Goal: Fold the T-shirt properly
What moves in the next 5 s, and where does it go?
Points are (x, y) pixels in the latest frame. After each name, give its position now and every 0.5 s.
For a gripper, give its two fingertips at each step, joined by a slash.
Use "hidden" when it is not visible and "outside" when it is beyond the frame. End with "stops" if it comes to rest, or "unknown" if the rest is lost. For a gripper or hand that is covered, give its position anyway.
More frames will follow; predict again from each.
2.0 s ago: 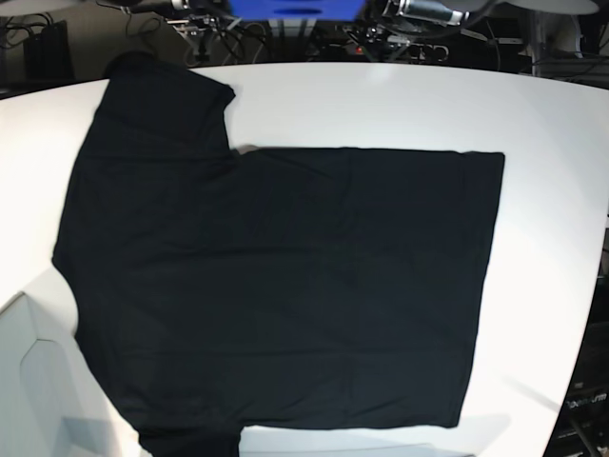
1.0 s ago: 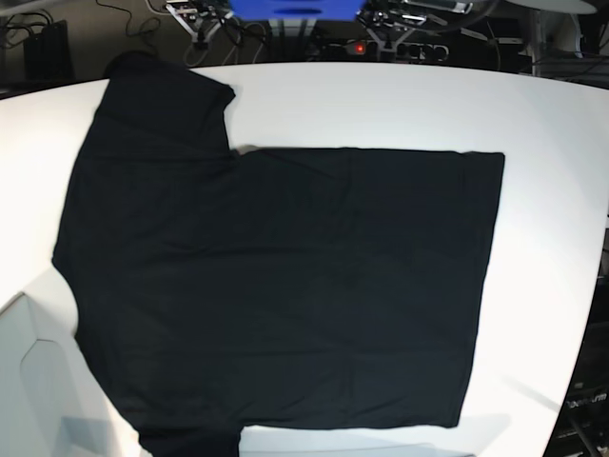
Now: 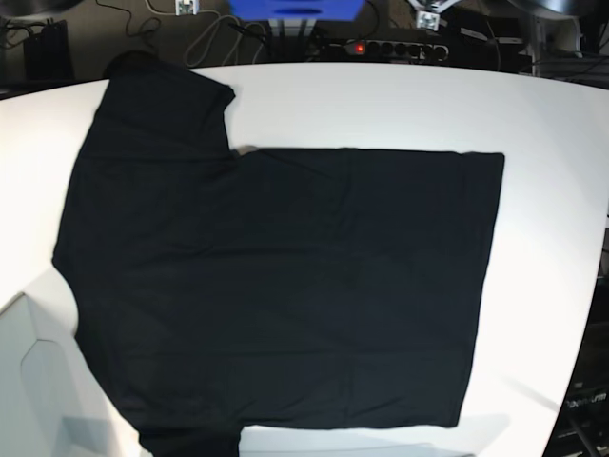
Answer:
black T-shirt: (265, 273) (265, 273) (265, 273) (265, 273) (265, 273) (265, 273) (265, 273) (265, 273) (267, 268) (268, 263) (269, 258)
robot's left gripper: (419, 8)/(419, 8) (464, 11)/(464, 11) (528, 91)/(524, 91) (538, 154)/(516, 161) (510, 164)/(489, 170) (495, 160)/(475, 165) (475, 158)/(474, 158) (479, 157)/(478, 157) (494, 154)/(493, 154) (494, 151)/(493, 151) (507, 144)/(506, 144)
robot's right gripper: outside (169, 5)/(167, 5) (129, 68)/(123, 68) (137, 108)/(109, 108) (139, 108)/(112, 108) (139, 112)/(112, 112) (110, 138)/(82, 135) (115, 126)/(86, 123) (122, 127)/(96, 125) (108, 113)/(106, 113) (79, 128)/(77, 129)

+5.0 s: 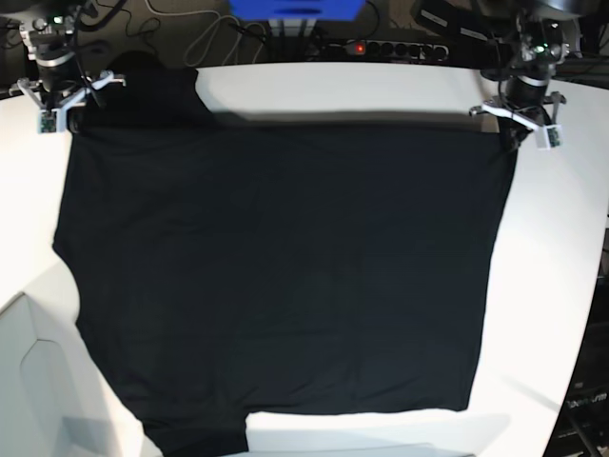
black T-shirt: (269, 258) (273, 281) (276, 298) (278, 308) (278, 310) (278, 310) (278, 310) (278, 310) (277, 310) (276, 309) (277, 303)
robot's left gripper: (507, 144)/(506, 144) (522, 168)/(522, 168) (512, 239)/(512, 239) (510, 256)/(509, 256) (509, 268)/(508, 269) (502, 267)/(492, 272) (512, 251)/(486, 264) (506, 234)/(481, 247) (503, 224)/(479, 237) (491, 223)/(489, 224) (491, 220)/(489, 221)
robot's right gripper: (79, 128)/(77, 129) (79, 164)/(77, 164) (95, 254)/(92, 254) (108, 310)/(106, 310) (112, 319)/(110, 319) (123, 314)/(112, 314) (125, 309)/(107, 310) (119, 279)/(92, 281) (95, 259)/(70, 259) (73, 240)/(51, 235) (78, 230)/(58, 224)

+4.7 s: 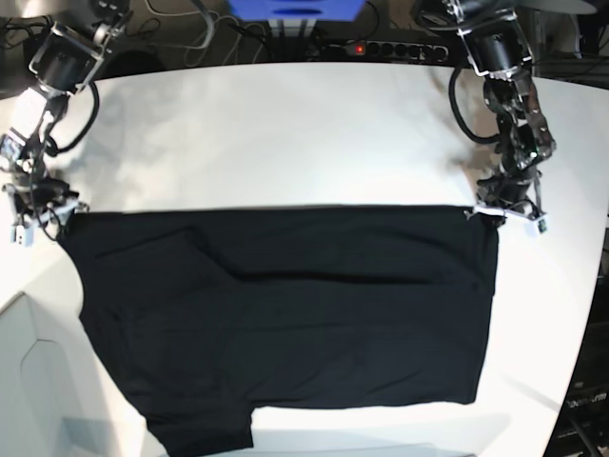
black T-shirt: (276, 309) (277, 298) (278, 287) (280, 276) (278, 312) (277, 269) (271, 228) (275, 205) (279, 200) stops
robot's left gripper: (492, 223)/(490, 224) (492, 216)/(490, 217) (493, 186)/(490, 186) (525, 196)/(522, 197) (529, 239)/(526, 240) (522, 180)/(520, 182) (505, 128)/(503, 129) (511, 106)/(508, 107) (515, 105)/(512, 106) (525, 96)/(503, 106) (572, 178)/(543, 195)
robot's right gripper: (70, 235)/(50, 229) (76, 226)/(67, 224) (67, 199)/(64, 199) (42, 228)/(38, 228) (28, 298)/(24, 299) (31, 212)/(27, 212) (40, 154)/(36, 154) (43, 125)/(39, 125) (66, 108)/(62, 108) (72, 113)/(48, 119) (74, 220)/(49, 223)

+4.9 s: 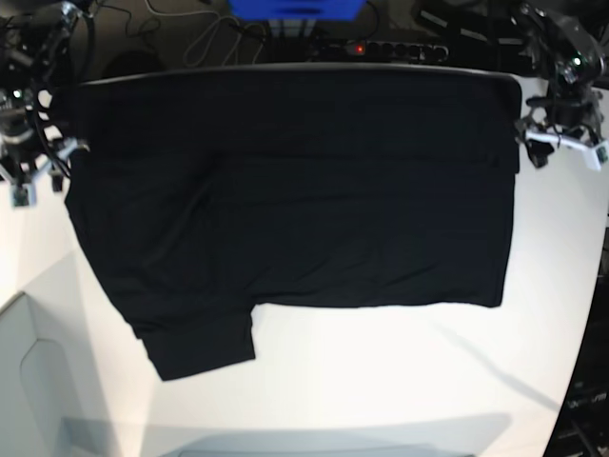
black T-shirt: (281, 197) (281, 197) (281, 197) (281, 197) (281, 197) (281, 196) (282, 188) (285, 177) (283, 157) (282, 149) (283, 143)
robot's left gripper: (566, 147)/(537, 162) (563, 268)/(536, 286) (516, 293)/(487, 305) (502, 294)/(473, 304) (496, 292)/(482, 298) (489, 296)/(488, 296) (510, 289)/(509, 290) (518, 262)/(516, 263) (521, 222)/(520, 223) (521, 195)/(520, 196) (525, 185)/(523, 185)
robot's right gripper: (61, 187)/(36, 190) (109, 315)/(87, 315) (129, 309)/(109, 307) (148, 307)/(130, 305) (142, 303)/(140, 303) (142, 298)/(140, 298) (116, 302)/(114, 302) (98, 280)/(95, 280) (88, 241)/(86, 241) (96, 208)/(93, 208) (96, 199)/(93, 199)

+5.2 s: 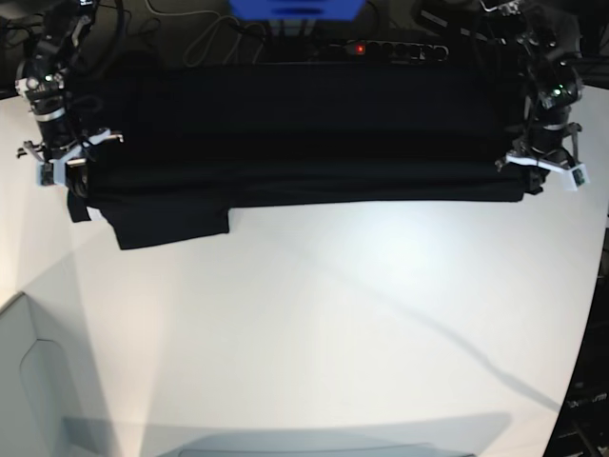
robot's left gripper: (535, 185)/(534, 185) (522, 158)/(521, 159) (521, 156)/(520, 156) (523, 153)/(517, 155) (528, 151)/(515, 157) (529, 152)/(516, 158) (529, 153)/(515, 159) (530, 154)/(517, 160) (535, 166)/(521, 172) (533, 152)/(519, 158) (539, 145)/(525, 150)
robot's right gripper: (87, 195)/(85, 196) (94, 179)/(91, 179) (111, 170)/(93, 173) (119, 227)/(96, 231) (140, 240)/(121, 243) (130, 232)/(129, 233) (101, 206)/(99, 206) (102, 125)/(100, 126) (103, 114)/(101, 114) (95, 159)/(93, 160) (80, 136)/(78, 136)

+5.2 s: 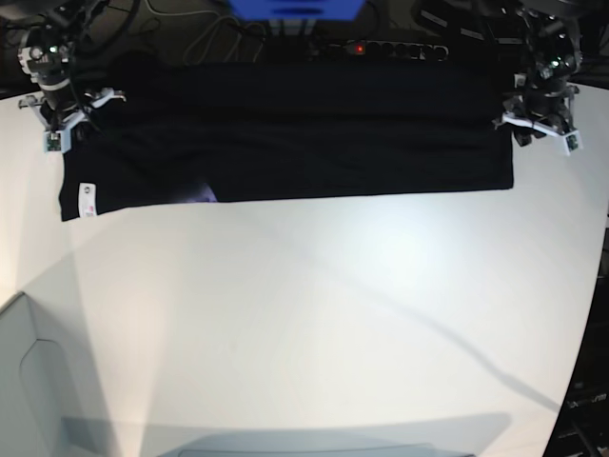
black T-shirt: (281, 132) (280, 132) (280, 132) (279, 133) (277, 137) (271, 142) (246, 150) (224, 154) (204, 156) (199, 158) (196, 159)
robot's left gripper: (536, 139)/(522, 145) (558, 139)/(529, 149) (559, 138)/(529, 148) (532, 122)/(503, 132) (511, 129)/(486, 137) (500, 130)/(497, 131) (460, 168)/(457, 168) (310, 164)/(306, 162) (240, 162)/(237, 159) (213, 173)/(209, 170) (196, 179)/(193, 176)
robot's right gripper: (86, 136)/(84, 136) (73, 143)/(70, 143) (63, 128)/(43, 127) (114, 134)/(94, 134) (132, 137)/(113, 137) (128, 142)/(109, 142) (128, 148)/(109, 149) (128, 152)/(109, 153) (126, 155)/(107, 156) stops

